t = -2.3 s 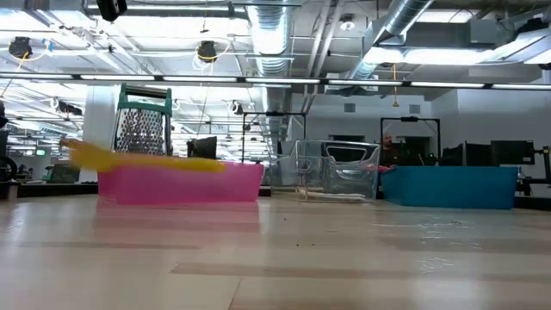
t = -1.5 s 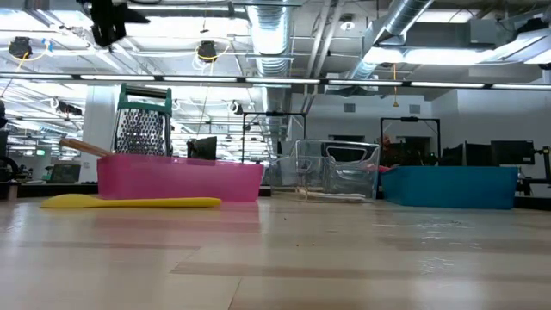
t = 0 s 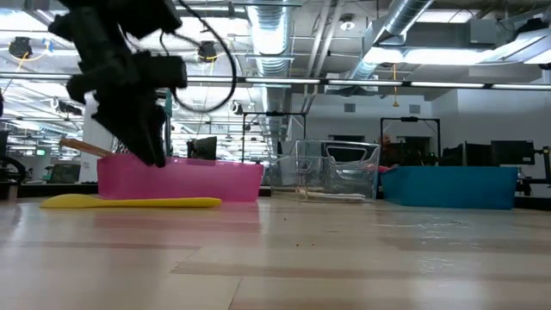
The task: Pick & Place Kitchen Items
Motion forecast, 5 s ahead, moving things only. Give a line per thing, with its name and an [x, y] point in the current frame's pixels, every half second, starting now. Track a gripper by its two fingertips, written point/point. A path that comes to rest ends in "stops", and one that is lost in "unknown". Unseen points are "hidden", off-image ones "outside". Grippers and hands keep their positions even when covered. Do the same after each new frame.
yellow plastic spoon: [129, 202] [129, 202] [139, 169] [155, 114] hidden hidden hidden hidden hidden hidden hidden
robot's left gripper: [165, 167]/[157, 166] [160, 208]/[152, 211] [154, 211]/[154, 212] [180, 141]/[180, 141] outside outside outside outside outside outside outside

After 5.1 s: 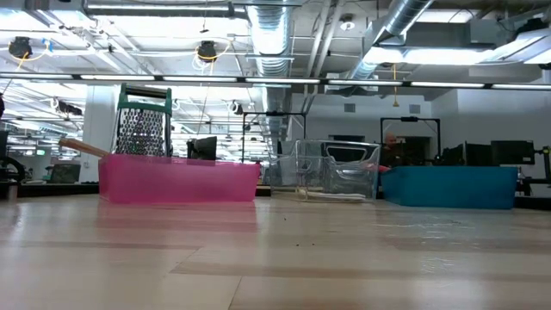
yellow plastic spoon: hidden hidden [395, 53] [412, 79] hidden hidden hidden hidden [406, 61] [417, 143] [421, 164]
robot's right gripper: outside outside [375, 35]/[377, 36] [381, 72]/[384, 72] [335, 17]/[337, 19] outside outside outside [394, 51]/[396, 51] [391, 134]/[393, 135] [401, 161]/[403, 161]

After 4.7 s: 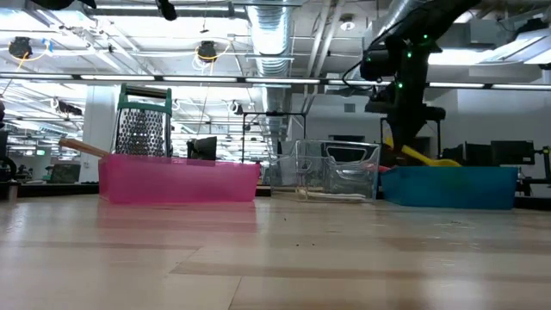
yellow plastic spoon: [425, 159] [418, 168] [415, 179] hidden hidden hidden hidden hidden hidden hidden hidden
robot's left gripper: outside outside outside outside outside [168, 4]/[168, 4] outside outside [142, 23]/[142, 23] [146, 41]/[146, 41] [146, 41]/[146, 41]
robot's right gripper: [400, 152]/[401, 151] [400, 162]/[403, 162] [394, 161]/[404, 161] [354, 32]/[363, 42] outside outside [427, 5]/[427, 5] [434, 18]/[434, 18] [430, 43]/[430, 43] [424, 60]/[424, 60] [421, 75]/[421, 75]

